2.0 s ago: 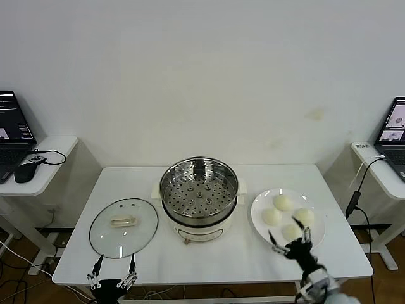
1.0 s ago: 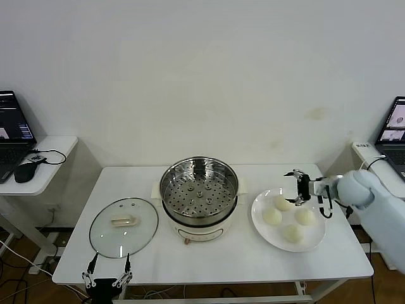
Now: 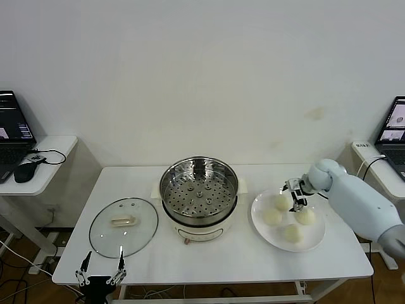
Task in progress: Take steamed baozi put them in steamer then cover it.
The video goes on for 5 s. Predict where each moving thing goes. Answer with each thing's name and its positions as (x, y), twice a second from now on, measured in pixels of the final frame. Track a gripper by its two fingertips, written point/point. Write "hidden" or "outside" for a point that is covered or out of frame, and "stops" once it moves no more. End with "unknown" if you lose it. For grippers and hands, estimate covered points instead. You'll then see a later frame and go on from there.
white baozi: (283, 202) (282, 202) (282, 198) (278, 180) (255, 155) (215, 159) (196, 173) (196, 175) stops
robot's left gripper: (90, 252)/(121, 251) (89, 252)/(120, 251) (89, 251)/(120, 251) (92, 249)/(123, 249) (89, 249)/(120, 247) (87, 247)/(118, 245) (86, 246)/(117, 244) (86, 245)/(117, 243) (87, 245)/(119, 243) (86, 239)/(118, 237) (83, 238)/(115, 237)
robot's right gripper: (282, 193)/(288, 212) (282, 195)/(286, 211) (282, 192)/(286, 205) (276, 166)/(280, 180) (243, 141)/(248, 156) (203, 159)/(213, 172) (191, 171)/(204, 180) (190, 172)/(206, 180) (194, 161)/(213, 174) (245, 154)/(258, 176) (281, 184)/(289, 207)

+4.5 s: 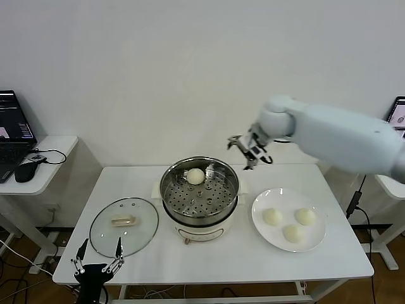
white baozi: (272, 217) (272, 217) (272, 217) (272, 217) (272, 217) (272, 213) (268, 198) (236, 181) (203, 172) (182, 185) (176, 191)
robot's left gripper: (86, 239)/(118, 237) (83, 238)/(115, 237) (81, 241)/(113, 239) (79, 241)/(111, 240) (80, 241)/(111, 239) (79, 240)/(111, 238) (81, 237)/(113, 236) (81, 235)/(113, 233) (77, 233)/(109, 232) stops
robot's right gripper: (245, 154)/(258, 176) (281, 184)/(289, 207) (282, 200)/(289, 222) (274, 208)/(280, 229) (271, 209)/(276, 226) (272, 209)/(276, 223) (273, 180)/(276, 195) (242, 155)/(244, 172) (199, 169)/(200, 185) (181, 181)/(181, 197) (177, 182)/(177, 202)

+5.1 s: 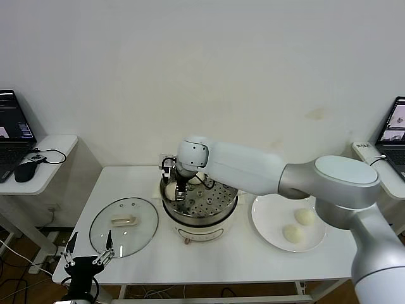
white baozi: (293, 233) (293, 233) (293, 233) (293, 233) (293, 233) (293, 233) (293, 232) (290, 216) (270, 189) (231, 173) (208, 186)
robot's right gripper: (179, 180)/(179, 201) (215, 165)/(221, 188) (271, 180)/(280, 202) (292, 204)/(301, 227) (298, 221)/(306, 244) (294, 225)/(301, 246) (292, 227)/(297, 243) (291, 210)/(295, 226) (269, 165)/(272, 181) (224, 162)/(230, 179) (198, 188)/(210, 202)

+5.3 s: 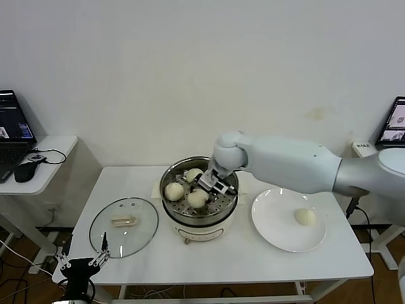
white baozi: (305, 217) (305, 217) (305, 217) (305, 217) (305, 217) (305, 217) (305, 217) (305, 217) (304, 216) (294, 197) (277, 172)
robot's left gripper: (71, 235)/(104, 232) (72, 235)/(104, 232) (72, 235)/(104, 232) (71, 230)/(104, 229) (77, 229)/(109, 228) (76, 231)/(108, 231) (75, 234)/(108, 233) (75, 234)/(107, 233) (75, 234)/(107, 233) (75, 232)/(107, 232) (77, 230)/(109, 230)
robot's right gripper: (191, 196)/(205, 207) (188, 204)/(204, 213) (186, 197)/(207, 209) (211, 169)/(227, 188) (268, 166)/(276, 189) (298, 188)/(303, 210) (305, 202)/(309, 224) (305, 207)/(308, 226) (305, 210)/(307, 224) (304, 200)/(306, 210) (275, 165)/(276, 177)

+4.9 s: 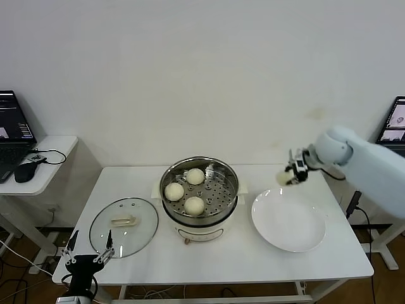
white baozi: (285, 177) (244, 168) (217, 177) (211, 184) (214, 186) stops
robot's left gripper: (77, 231)/(109, 230) (75, 230)/(107, 229) (72, 229)/(105, 228) (72, 230)/(104, 228) (71, 230)/(104, 228) (73, 229)/(105, 228) (74, 229)/(106, 228) (74, 215)/(102, 224) (99, 215)/(109, 231) (111, 211)/(116, 227) (116, 203)/(119, 219)
robot's right gripper: (283, 171)/(284, 182) (240, 159)/(241, 173) (214, 173)/(214, 187) (213, 180)/(214, 193) (216, 172)/(216, 192) (222, 152)/(217, 175) (243, 138)/(226, 158) (310, 169)/(284, 176) (350, 206)/(321, 207) (359, 223)/(329, 222) (363, 233)/(333, 231)

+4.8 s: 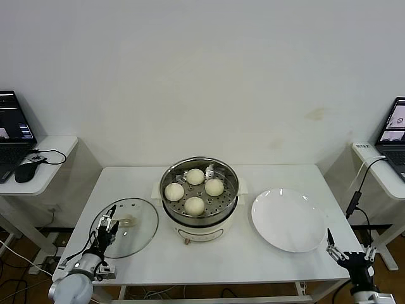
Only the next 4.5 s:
glass lid with cream handle: (124, 228) (124, 228) (124, 227) (117, 222) (104, 212) (100, 202) (128, 191) (158, 181) (190, 184) (201, 187)
robot's left gripper: (115, 206)/(118, 221) (117, 202)/(120, 217) (118, 197)/(121, 212) (120, 203)/(121, 209) (111, 200)/(112, 202) (88, 178)/(89, 180) (112, 164)/(113, 166) (153, 156)/(154, 158) (185, 158)/(185, 160) (199, 163)/(199, 164)
robot's right gripper: (361, 230)/(331, 229) (364, 236)/(334, 234) (362, 239)/(332, 237) (359, 240)/(329, 238) (353, 237)/(324, 237) (345, 235)/(316, 235) (341, 233)/(312, 235) (333, 231)/(305, 234) (330, 233)/(302, 237) (327, 234)/(300, 238)

